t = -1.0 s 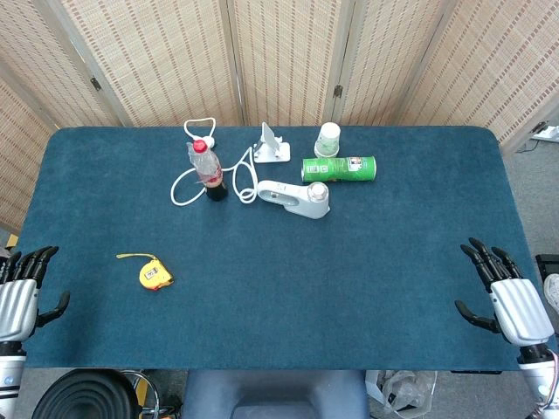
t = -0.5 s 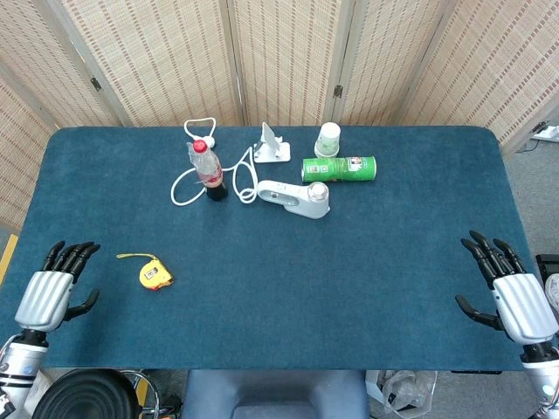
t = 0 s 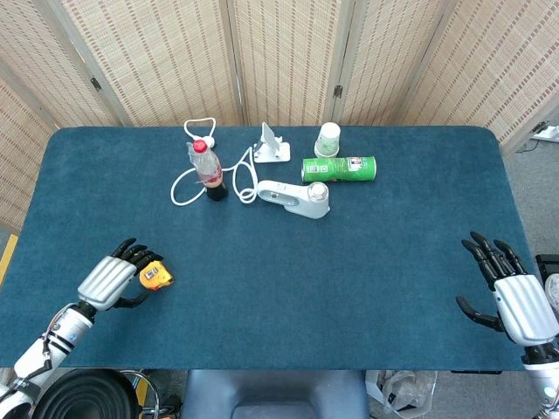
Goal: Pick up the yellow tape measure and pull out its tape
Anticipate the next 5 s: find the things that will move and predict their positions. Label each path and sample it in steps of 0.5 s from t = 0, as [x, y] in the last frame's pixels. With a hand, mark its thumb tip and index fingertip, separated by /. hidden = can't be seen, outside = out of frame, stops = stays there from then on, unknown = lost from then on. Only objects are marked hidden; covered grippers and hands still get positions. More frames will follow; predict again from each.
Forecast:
yellow tape measure: [155, 275] [155, 275] [155, 277] [149, 285] [148, 285] [148, 285] [148, 285] [149, 285] [157, 278] [183, 265] [209, 257]
left robot hand: [148, 292]/[162, 258] [165, 276]/[179, 261] [157, 271]/[170, 262] [148, 280]/[155, 264] [148, 294]/[150, 263] [148, 305]/[151, 267] [148, 304]/[152, 267] [151, 299]/[153, 271] [160, 293]/[162, 265] [184, 281]/[188, 250] [208, 274]/[215, 239]
right robot hand: [457, 298]/[462, 241] [458, 298]/[464, 241] [458, 297]/[464, 241] [456, 297]/[463, 241] [455, 297]/[461, 240] [454, 297]/[460, 240] [455, 297]/[460, 240] [453, 296]/[458, 239] [439, 294]/[442, 240] [386, 285]/[379, 246] [323, 275]/[312, 248]

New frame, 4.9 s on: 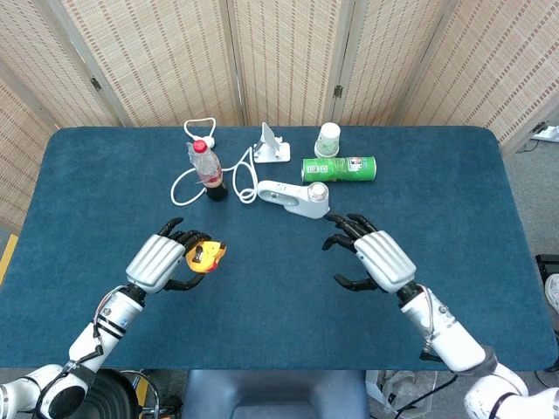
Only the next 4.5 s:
yellow tape measure: [204, 257] [227, 258] [235, 261] [235, 261] [231, 258] [230, 259] [212, 257] [190, 255] [169, 253] [160, 252]
left robot hand: [204, 273]/[211, 239] [225, 276]/[234, 240] [233, 278]/[242, 243] [234, 278]/[243, 242] [229, 276]/[238, 240] [228, 277]/[237, 241] [211, 274]/[218, 240] [190, 271]/[196, 238] [169, 270]/[174, 237] [162, 269]/[164, 237]
right robot hand: [335, 277]/[323, 249] [277, 269]/[266, 244] [264, 264]/[255, 242] [260, 267]/[253, 248] [261, 264]/[263, 256] [260, 261]/[269, 257] [273, 256]/[285, 251] [291, 256]/[303, 251] [320, 263]/[334, 258] [356, 264]/[372, 260]

